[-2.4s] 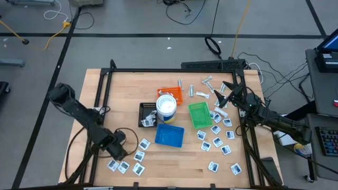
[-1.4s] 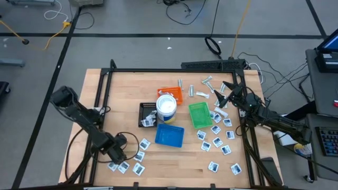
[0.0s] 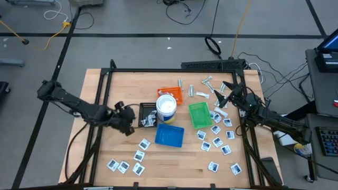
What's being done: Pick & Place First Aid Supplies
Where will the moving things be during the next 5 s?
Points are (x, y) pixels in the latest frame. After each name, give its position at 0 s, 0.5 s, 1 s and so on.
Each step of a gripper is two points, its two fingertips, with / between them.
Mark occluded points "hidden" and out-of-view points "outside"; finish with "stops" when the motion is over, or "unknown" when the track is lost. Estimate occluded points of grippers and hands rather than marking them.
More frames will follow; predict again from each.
robot's left gripper: (136, 117)/(136, 117) (146, 110)/(146, 110) (151, 114)/(151, 115) (150, 115)/(151, 117) (151, 112)/(153, 118) (143, 120)/(145, 126) (136, 131)/(137, 137) (125, 147)/(126, 153) (112, 158)/(112, 165) (112, 159)/(113, 166) (114, 157)/(114, 158)

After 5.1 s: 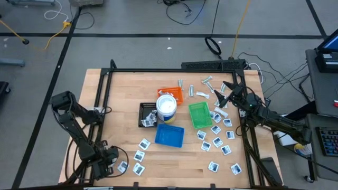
white and blue wipe packet: (112, 162) (118, 148) (125, 134) (137, 122) (148, 117) (151, 116) stops
robot's left gripper: (114, 157)/(114, 158) (120, 146)/(120, 146) (125, 133)/(125, 133) (138, 120)/(138, 121) (148, 117)/(148, 117) (149, 117)/(149, 117) (149, 114)/(149, 120) (140, 116)/(141, 123) (127, 126)/(128, 132) (123, 136)/(124, 142) (124, 151)/(125, 157)

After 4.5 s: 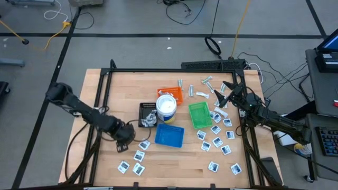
white and blue wipe packet: (123, 167) (123, 167) hidden (123, 167) (124, 165) (125, 160) (125, 160) (126, 163) hidden hidden hidden
robot's left gripper: (123, 136)/(124, 142) (124, 151)/(125, 157) (121, 158)/(122, 164) (125, 158)/(125, 164) (124, 162)/(124, 162) (124, 156)/(124, 157) (122, 155)/(123, 160) (125, 155)/(126, 161) (127, 160)/(127, 161) (123, 155)/(123, 156) (123, 145)/(123, 145)

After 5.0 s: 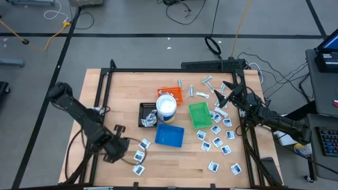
robot's left gripper: (123, 145)/(123, 145) (145, 119)/(145, 119) (150, 111)/(150, 111) (152, 113)/(152, 114) (150, 111)/(151, 116) (137, 115)/(139, 121) (127, 126)/(127, 132) (123, 141)/(123, 147) (133, 150)/(133, 156) (139, 158)/(139, 165) (137, 162)/(137, 168)

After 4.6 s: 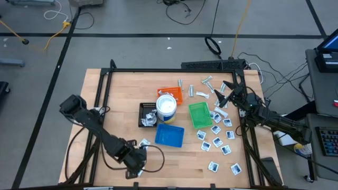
white and blue wipe packet: (138, 169) (139, 169) (139, 170) hidden hidden hidden hidden hidden (147, 113) stops
robot's left gripper: (138, 160)/(138, 166) (137, 162)/(137, 168) (138, 163)/(138, 169) (136, 167)/(136, 168) (133, 166)/(133, 166) (132, 154)/(132, 154) (137, 126)/(137, 126) (143, 110)/(143, 110) (147, 111)/(147, 112) (147, 108)/(148, 114) (136, 114)/(138, 121)

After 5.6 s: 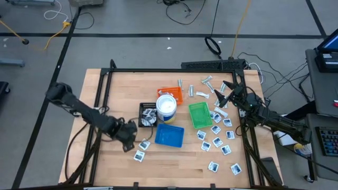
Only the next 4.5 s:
white and blue wipe packet: (139, 156) (139, 156) (140, 157) hidden hidden hidden hidden hidden (146, 112) (147, 116)
robot's left gripper: (130, 133)/(133, 140) (136, 149)/(137, 156) (136, 152)/(137, 159) (136, 154)/(136, 160) (135, 157)/(135, 157) (128, 156)/(128, 157) (123, 150)/(123, 150) (136, 123)/(136, 123) (143, 111)/(143, 111) (151, 116)/(151, 116)

